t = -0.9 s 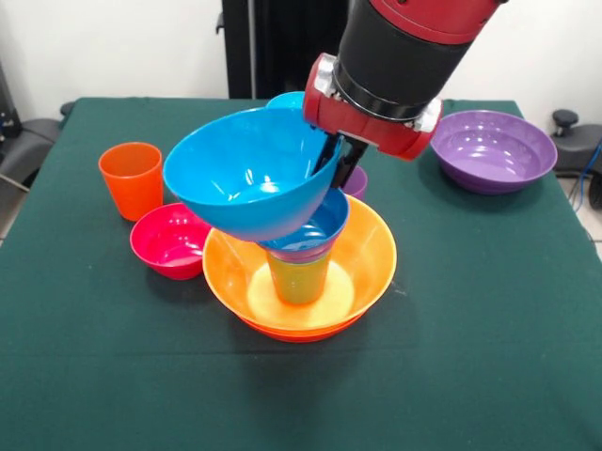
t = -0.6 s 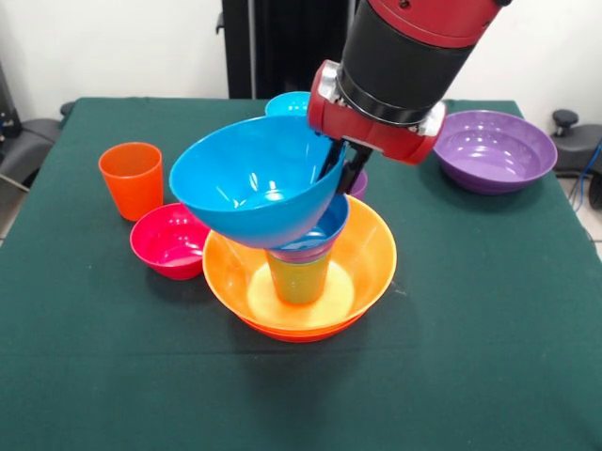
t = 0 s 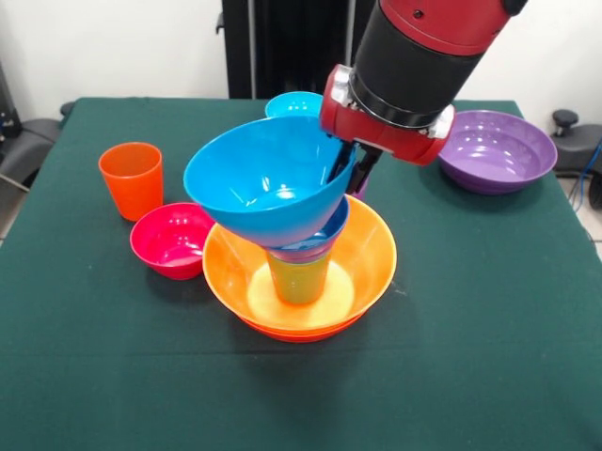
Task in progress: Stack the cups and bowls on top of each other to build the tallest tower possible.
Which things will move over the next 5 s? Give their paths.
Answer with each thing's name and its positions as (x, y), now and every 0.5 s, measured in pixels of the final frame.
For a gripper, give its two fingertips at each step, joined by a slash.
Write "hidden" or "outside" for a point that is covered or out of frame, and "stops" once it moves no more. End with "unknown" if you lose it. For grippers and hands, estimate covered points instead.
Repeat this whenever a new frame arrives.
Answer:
large blue bowl: (270, 181) (275, 174) (271, 177) (272, 186) (282, 186) (274, 186) (280, 186) stops
gripper: (343, 192)/(343, 192) (348, 185)/(348, 185) (339, 188)/(339, 188) (340, 199)/(340, 199) (351, 200)/(351, 200) (369, 205)/(335, 194) (360, 203)/(322, 190) (359, 200)/(321, 187) (366, 188)/(327, 174) (362, 156)/(320, 141) (366, 128)/(322, 111)

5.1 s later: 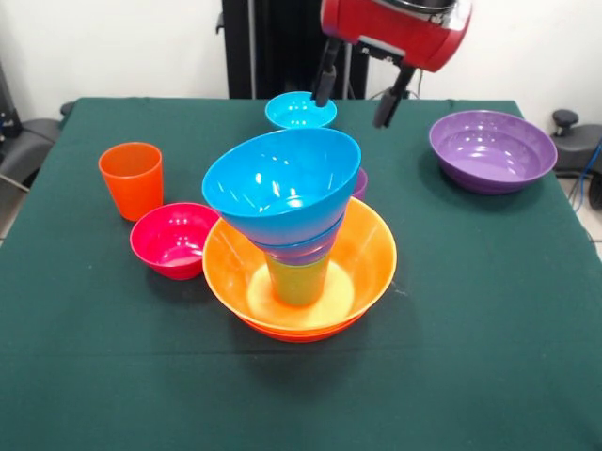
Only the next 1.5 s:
gripper: (372, 126)/(327, 109) (443, 125)/(397, 110) (520, 118)/(476, 101) (514, 164)/(473, 146)

